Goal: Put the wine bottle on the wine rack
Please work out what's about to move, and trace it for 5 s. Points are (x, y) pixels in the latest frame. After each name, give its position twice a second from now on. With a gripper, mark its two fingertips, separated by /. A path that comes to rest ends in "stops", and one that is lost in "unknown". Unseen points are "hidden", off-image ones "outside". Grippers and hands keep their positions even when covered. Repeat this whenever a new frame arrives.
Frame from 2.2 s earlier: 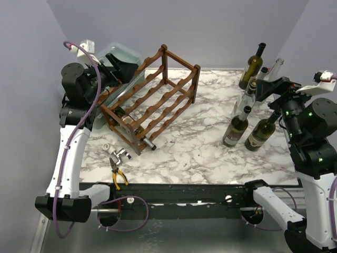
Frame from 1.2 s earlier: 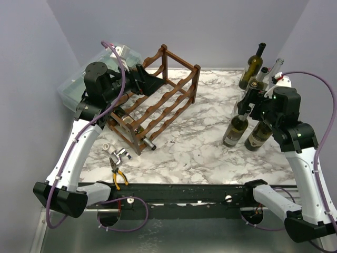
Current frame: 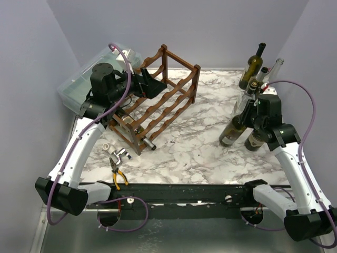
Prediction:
green wine bottle with silver foil: (234, 129) (216, 131) (201, 133) (196, 134) (193, 137) (189, 137) (177, 138) (174, 144) (174, 146) (175, 147) (178, 146)
robot's left gripper: (153, 80)/(166, 84) (169, 91)/(184, 98) (184, 114)/(200, 126) (185, 130)/(199, 144) (185, 128)/(198, 142) (186, 129)/(195, 142) (174, 130)/(176, 145) (175, 135)/(174, 151) (177, 137)/(175, 153) (177, 142)/(175, 157) (177, 142)/(175, 159)
robot's right gripper: (240, 116)/(247, 118) (228, 118)/(232, 120) (219, 120)/(223, 122) (214, 120)/(217, 122) (212, 120)/(215, 122) (212, 122)/(215, 123) (212, 129)/(223, 131) (207, 149)/(216, 148) (196, 167)/(203, 164) (195, 166)/(203, 164) (196, 165)/(199, 164)

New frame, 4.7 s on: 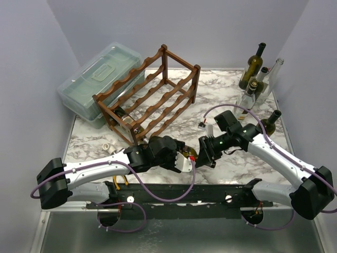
green wine bottle with silver foil: (175, 148) (180, 145) (180, 137) (177, 134) (171, 129) (163, 123) (156, 117) (150, 113) (146, 112) (145, 113) (144, 113)
robot's left gripper: (177, 142)/(175, 157) (179, 137)/(179, 157) (160, 105)/(175, 123) (119, 93)/(141, 96) (115, 95)/(137, 95) stops
robot's right gripper: (196, 166)/(200, 164) (199, 160)/(202, 159) (199, 152)/(202, 151) (192, 149)/(195, 148) (185, 145)/(188, 144) (172, 139)/(175, 138) (166, 134)/(169, 133) (159, 130)/(162, 129) (158, 130)/(160, 128) (155, 129)/(160, 127) (158, 128)/(166, 125)

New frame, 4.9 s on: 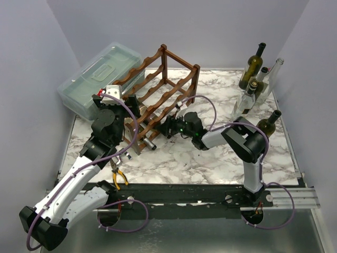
green wine bottle with black foil: (261, 133) (261, 133) (261, 133) (261, 133) (261, 133) (261, 133) (260, 133) (249, 129) (224, 132) (202, 138) (193, 139)
robot's left gripper: (113, 95)/(134, 94) (114, 96)/(136, 96) (110, 95)/(133, 96) (111, 95)/(135, 96) (112, 95)/(135, 96) (114, 95)/(137, 97) (116, 95)/(138, 97) (118, 96)/(140, 98) (120, 96)/(142, 98) (156, 84)/(174, 92) (194, 119)/(205, 137)
robot's right gripper: (157, 127)/(164, 124) (166, 130)/(174, 126) (186, 111)/(200, 107) (239, 80)/(258, 86) (269, 88)/(291, 100) (266, 104)/(285, 116) (263, 110)/(278, 120) (259, 113)/(266, 116) (232, 111)/(237, 112) (213, 124)/(216, 126) (210, 121)/(212, 124)

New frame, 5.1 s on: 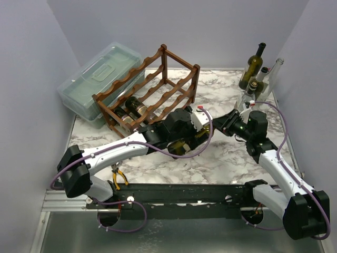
green wine bottle with black foil: (193, 139) (193, 140) (193, 138) (185, 135) (185, 145) (180, 147) (177, 147) (177, 147) (177, 147) (185, 141) (195, 130)
robot's left gripper: (192, 121)/(203, 139) (189, 127)/(199, 144) (187, 126)/(197, 142) (184, 127)/(190, 142) (181, 135)/(183, 151) (179, 135)/(179, 150) (177, 134)/(177, 148) (178, 134)/(177, 148) (178, 135)/(177, 149) (180, 133)/(180, 151) (165, 107)/(178, 125)
robot's right gripper: (210, 121)/(212, 123) (209, 120)/(211, 123) (211, 115)/(213, 118) (211, 117)/(215, 120) (220, 113)/(232, 113) (201, 147)/(210, 139) (197, 158)/(206, 150) (196, 162)/(202, 155) (198, 161)/(200, 159) (203, 153)/(207, 152) (209, 145)/(213, 144)

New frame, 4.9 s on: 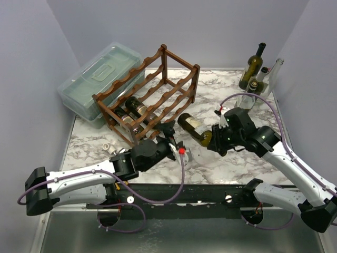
green wine bottle with black foil: (196, 131) (191, 125) (186, 124) (178, 120) (169, 113) (163, 107) (159, 103) stops
robot's left gripper: (175, 121)/(182, 140) (133, 92)/(155, 102) (121, 92)/(145, 97) (119, 92)/(144, 97) (118, 93)/(142, 97) (114, 93)/(139, 97) (115, 93)/(140, 97) stops
robot's right gripper: (209, 147)/(213, 145) (202, 141)/(206, 140) (196, 139)/(200, 138) (189, 137)/(193, 135) (181, 129)/(184, 126) (174, 122)/(177, 119) (172, 118)/(175, 115) (171, 116)/(174, 113) (173, 117)/(176, 114) (167, 115)/(176, 107) (174, 118)/(185, 111)

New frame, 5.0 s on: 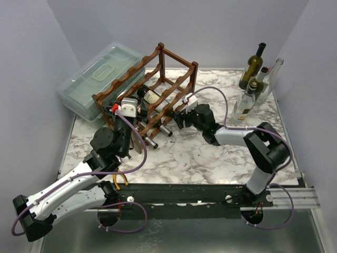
clear square bottle with dark cap: (244, 104) (244, 104) (244, 104) (244, 104) (240, 107) (224, 120) (207, 133) (198, 130) (195, 129) (191, 130) (185, 141)
robot's left gripper: (118, 94)/(142, 98) (120, 94)/(144, 98) (121, 94)/(145, 99) (122, 94)/(145, 99) (126, 95)/(150, 101) (154, 99)/(173, 114) (173, 110)/(187, 128) (186, 120)/(198, 137) (187, 125)/(199, 141) (186, 126)/(193, 139) (178, 132)/(182, 146)
robot's right gripper: (175, 118)/(185, 111) (191, 106)/(208, 101) (228, 73)/(248, 77) (248, 77)/(265, 85) (247, 86)/(256, 89) (237, 91)/(241, 92) (220, 111)/(223, 112) (214, 111)/(216, 113) (214, 110)/(215, 111) (214, 111)/(216, 113) (214, 120)/(224, 120)

